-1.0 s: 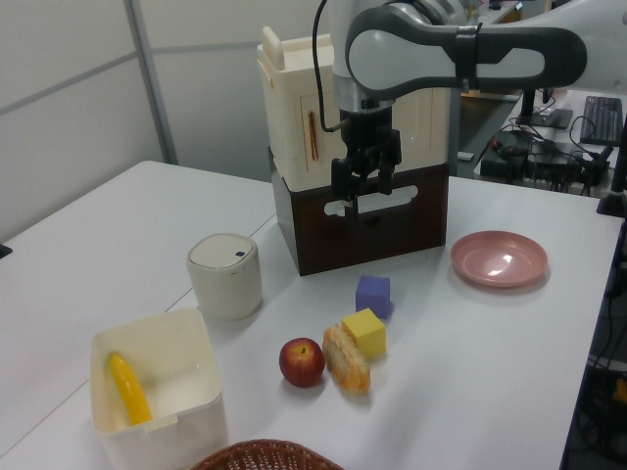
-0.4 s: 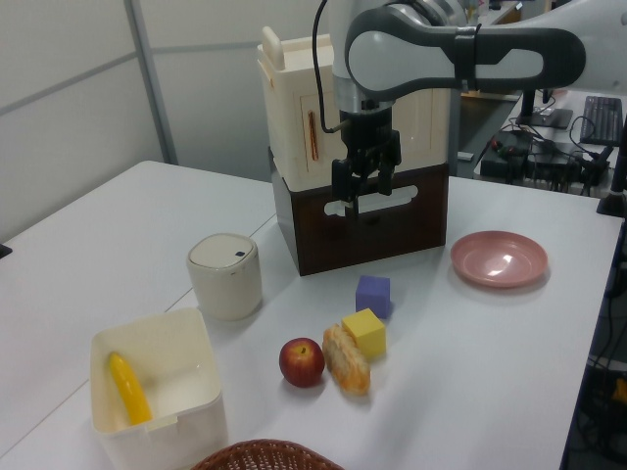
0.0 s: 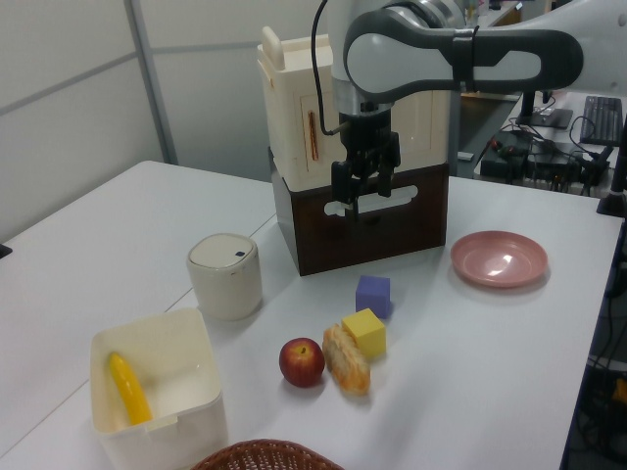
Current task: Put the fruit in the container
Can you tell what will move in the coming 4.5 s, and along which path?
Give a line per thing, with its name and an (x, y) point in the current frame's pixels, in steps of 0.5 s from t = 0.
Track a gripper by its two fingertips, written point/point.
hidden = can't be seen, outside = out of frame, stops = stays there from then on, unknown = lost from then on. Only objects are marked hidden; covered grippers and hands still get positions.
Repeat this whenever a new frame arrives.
red apple: (302, 362) (302, 362) (302, 362) (302, 362) (302, 365) (297, 361) (270, 328) (230, 287) (190, 336) (174, 387)
gripper: (384, 197)/(353, 220) (378, 215)/(349, 240) (336, 267)/(310, 295) (312, 313)/(303, 346) (303, 342)/(298, 375) (298, 343)/(293, 371) (277, 310)/(265, 338) (246, 258)/(230, 285) (208, 292)/(188, 323) (210, 289)/(187, 323)

